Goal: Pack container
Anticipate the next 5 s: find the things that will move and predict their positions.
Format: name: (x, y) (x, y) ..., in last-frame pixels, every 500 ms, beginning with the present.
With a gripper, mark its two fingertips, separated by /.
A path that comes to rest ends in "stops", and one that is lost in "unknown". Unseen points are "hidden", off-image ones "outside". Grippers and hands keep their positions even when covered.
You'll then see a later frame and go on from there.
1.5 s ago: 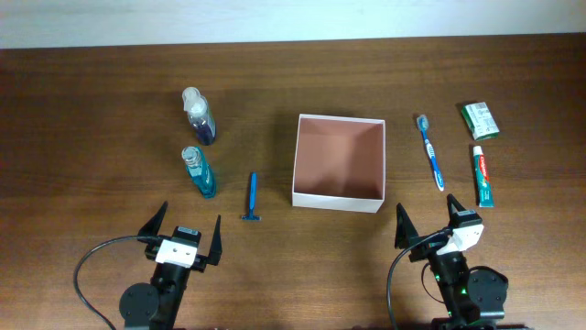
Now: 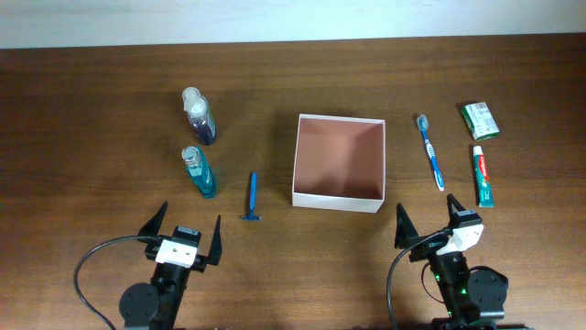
robot's left gripper: (169, 204)/(217, 217) (169, 204)/(217, 217) (169, 204)/(217, 217) (169, 204)/(217, 217) (169, 204)/(218, 217) (183, 203)/(230, 222) (182, 204)/(232, 232) (176, 207)/(228, 235) (162, 194)/(216, 214) (154, 177)/(205, 178) (152, 177)/(200, 166)

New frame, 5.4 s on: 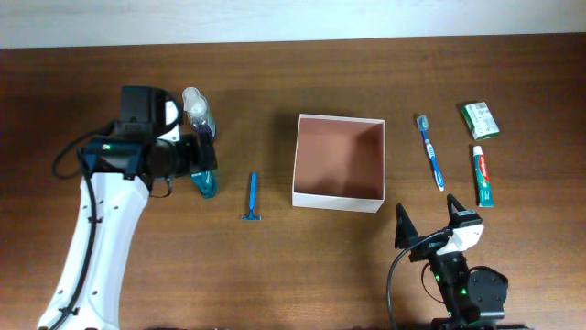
robot's left gripper: (166, 164)/(212, 154) (166, 166)/(212, 156) (168, 163)/(213, 153) (168, 163)/(213, 153) (172, 169)/(216, 159) (170, 166)/(214, 157) (170, 169)/(214, 159) (178, 167)/(205, 162) (178, 168)/(205, 163) (184, 167)/(201, 164) (184, 167)/(201, 164)

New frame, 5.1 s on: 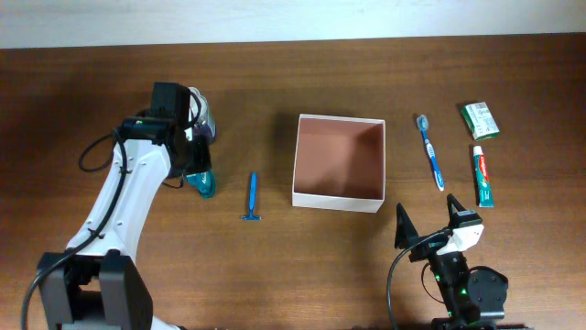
teal mouthwash bottle: (199, 172) (199, 165) (224, 141) (269, 120) (299, 119) (318, 121) (316, 128) (314, 132) (313, 135) stops
robot's left gripper: (185, 167)/(201, 164) (185, 158)/(202, 155) (210, 136)/(229, 134) (252, 109)/(272, 111) (289, 96)/(308, 100) (305, 103)/(322, 107) (304, 110)/(321, 114) (303, 115)/(319, 119) (303, 119)/(319, 122) (309, 122)/(325, 127) (303, 121)/(319, 125)

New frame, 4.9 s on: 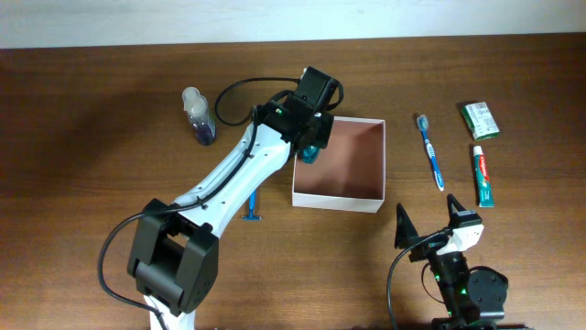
robot's left gripper: (303, 121)/(319, 125) (303, 121)/(319, 125) (303, 125)/(319, 129) (297, 121)/(327, 128) (300, 105)/(334, 114) (295, 66)/(343, 79) (186, 49)/(248, 51) (139, 77)/(197, 71) (165, 72)/(215, 67) (167, 92)/(213, 87) (163, 93)/(206, 86)

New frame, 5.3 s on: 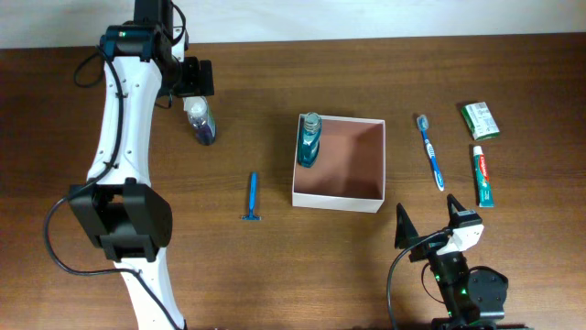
robot's left gripper: (166, 93)/(210, 88) (167, 100)/(211, 96) (167, 93)/(210, 91) (172, 97)/(214, 98) (172, 98)/(214, 98) (172, 99)/(213, 99) (178, 99)/(208, 99) (182, 99)/(203, 99) stops

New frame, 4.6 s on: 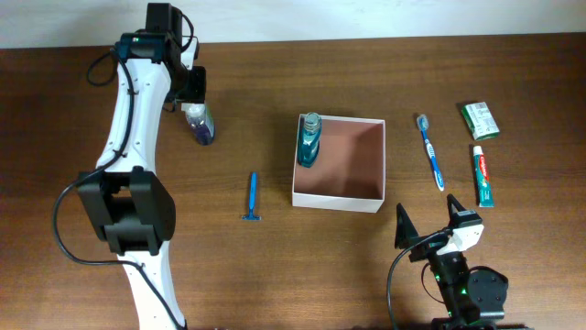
clear pump bottle with purple liquid: (198, 116) (196, 116) (195, 119) (211, 95) (233, 77) (277, 87) (316, 98) (332, 113) (345, 123) (348, 131) (345, 136)
robot's left gripper: (182, 95)/(202, 96) (185, 95)/(199, 96) (184, 97)/(198, 97) (183, 77)/(198, 77) (237, 36)/(253, 39) (311, 41)/(322, 46) (336, 43)/(347, 48) (361, 64)/(372, 71) (364, 84)/(374, 90) (363, 93)/(372, 99) (361, 101)/(370, 106)

